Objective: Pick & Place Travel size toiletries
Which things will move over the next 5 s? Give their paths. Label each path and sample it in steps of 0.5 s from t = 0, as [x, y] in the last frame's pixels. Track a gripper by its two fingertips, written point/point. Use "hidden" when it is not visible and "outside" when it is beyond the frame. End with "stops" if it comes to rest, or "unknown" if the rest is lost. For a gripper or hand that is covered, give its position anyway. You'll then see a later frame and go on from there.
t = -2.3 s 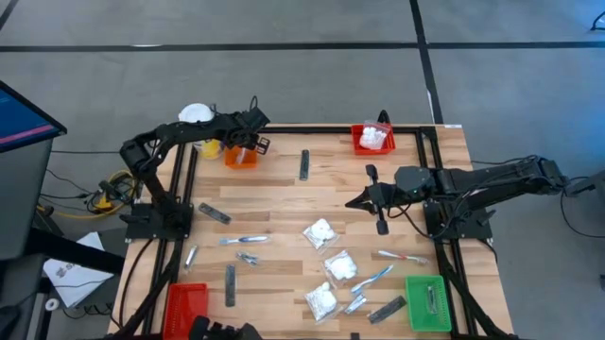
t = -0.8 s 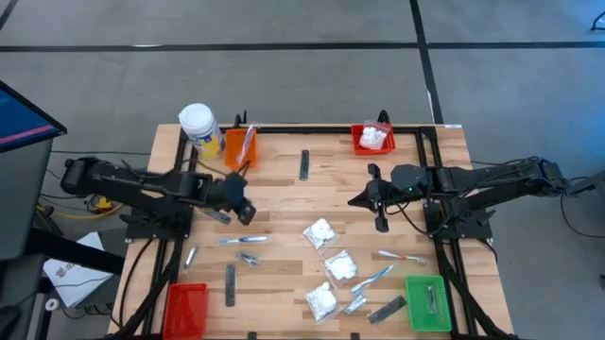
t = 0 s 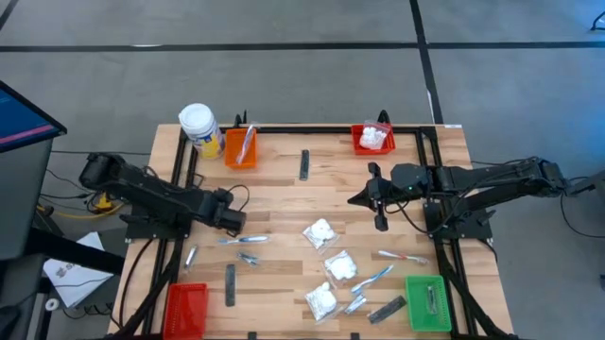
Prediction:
black comb in plastic sleeve: hidden hidden hidden hidden hidden [241, 211] [255, 214] [266, 215] [272, 214] [278, 213] [281, 212]
robot's left gripper: [219, 218]/[219, 218] [227, 223]/[227, 223] [232, 221]/[232, 221] [237, 212]/[237, 212] [222, 211]/[222, 211] [235, 212]/[235, 212] [261, 205]/[261, 205] [263, 217]/[263, 217] [281, 213]/[281, 213] [282, 218]/[282, 218] [272, 212]/[272, 212]
robot's right gripper: [348, 202]/[348, 202] [347, 201]/[347, 201] [347, 201]/[347, 201] [347, 201]/[347, 201] [347, 201]/[347, 201] [347, 201]/[347, 201] [345, 200]/[345, 200] [312, 203]/[312, 203] [303, 216]/[304, 207] [299, 219]/[300, 209] [296, 216]/[299, 206]

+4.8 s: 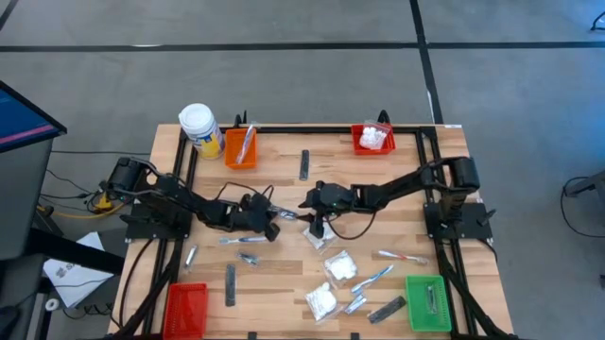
black comb in plastic sleeve: [282, 212] [281, 212] [281, 212] [281, 211] [282, 211] [282, 211] [282, 211] [282, 214] [291, 204] [306, 194] [332, 209]
robot's left gripper: [277, 214]/[277, 214] [271, 211]/[271, 211] [271, 212]/[271, 212] [272, 214]/[272, 214] [272, 215]/[272, 215] [274, 215]/[274, 215] [275, 215]/[275, 215] [275, 215]/[275, 215] [275, 216]/[275, 216] [269, 213]/[269, 214] [283, 234]/[283, 234]
robot's right gripper: [296, 217]/[298, 207] [296, 215]/[299, 206] [296, 214]/[299, 206] [293, 216]/[297, 207] [294, 218]/[298, 209] [296, 217]/[300, 208] [285, 229]/[289, 219] [289, 225]/[289, 222] [297, 211]/[297, 210] [312, 193]/[312, 192] [328, 216]/[328, 216]

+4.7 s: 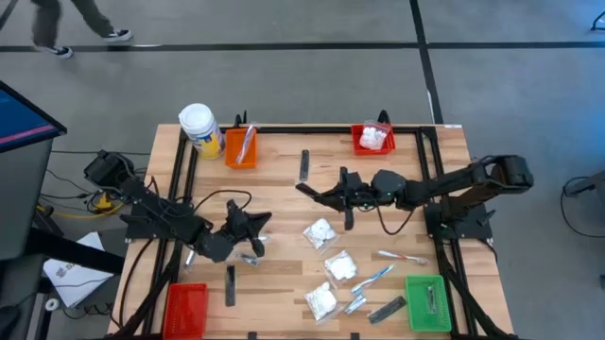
black comb in plastic sleeve: [311, 193] [346, 219] [327, 213] [311, 217] [307, 212] [307, 212] [307, 212] [304, 216] [292, 205] [245, 260] [198, 315]
robot's left gripper: [272, 214]/[273, 214] [283, 219]/[283, 219] [301, 223]/[301, 224] [304, 215]/[304, 224] [306, 212]/[306, 221] [307, 212]/[307, 216] [307, 214]/[307, 215] [303, 214]/[303, 214] [292, 205]/[292, 205] [246, 252]/[246, 252] [202, 304]/[202, 304]
robot's right gripper: [314, 199]/[314, 199] [341, 218]/[341, 218] [325, 218]/[325, 218] [309, 219]/[309, 219] [308, 215]/[308, 214] [307, 214]/[307, 213] [307, 215]/[307, 210] [335, 213]/[333, 196] [366, 205]/[363, 189] [361, 208]/[359, 191] [358, 202]/[356, 185]

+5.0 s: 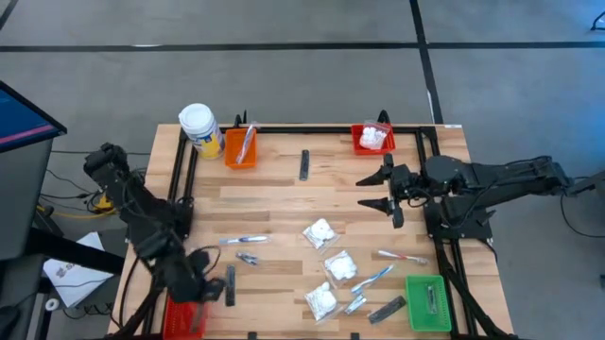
robot's left gripper: [202, 304]/[202, 304] [179, 315]/[180, 316] [179, 306]/[179, 306] [185, 308]/[186, 308] [184, 307]/[188, 310] [181, 306]/[191, 311] [208, 282]/[214, 286] [216, 249]/[221, 253] [198, 244]/[203, 247] [196, 250]/[201, 253] [194, 252]/[199, 254]

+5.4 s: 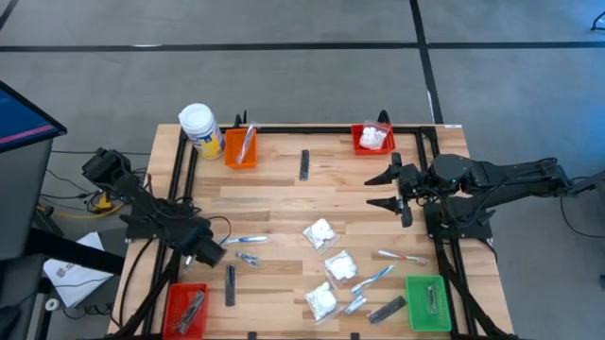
silver nail clipper in wrapper: [191, 256] hidden hidden [206, 258] hidden [268, 230] [282, 230] [294, 225] [301, 216] [306, 212] [309, 214]
robot's left gripper: [183, 250]/[196, 256] [189, 253]/[199, 258] [204, 255]/[206, 256] [209, 257]/[211, 258] [219, 256]/[221, 257] [256, 237]/[257, 238] [286, 218]/[286, 221] [298, 220]/[298, 223] [305, 210]/[305, 213] [309, 210]/[309, 213] [311, 212]/[311, 215]
robot's right gripper: [366, 201]/[364, 185] [366, 201]/[364, 184] [366, 201]/[364, 184] [366, 201]/[364, 184] [361, 206]/[360, 191] [358, 212]/[356, 197] [345, 222]/[341, 207] [321, 223]/[319, 212] [312, 222]/[311, 207] stops

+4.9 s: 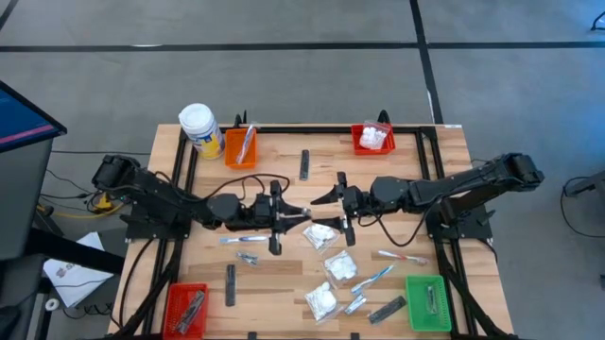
silver nail clipper in wrapper: [308, 214] [310, 211] [311, 210] [311, 210] [312, 210] [314, 207] [337, 211] hidden hidden hidden hidden
robot's left gripper: [311, 213]/[311, 215] [313, 207]/[313, 210] [314, 207]/[315, 210] [315, 209]/[315, 212] [315, 208]/[315, 214] [310, 199]/[311, 216] [299, 198]/[301, 221] [299, 194]/[302, 216] [299, 193]/[301, 216] [294, 183]/[297, 208] [295, 178]/[297, 204]
robot's right gripper: [312, 220]/[311, 204] [312, 219]/[311, 205] [312, 219]/[311, 207] [312, 216]/[311, 210] [312, 214]/[312, 211] [312, 214]/[312, 211] [338, 214]/[338, 212] [387, 252]/[387, 250] [415, 287]/[417, 286] [418, 308]/[420, 307] [426, 302]/[429, 301]

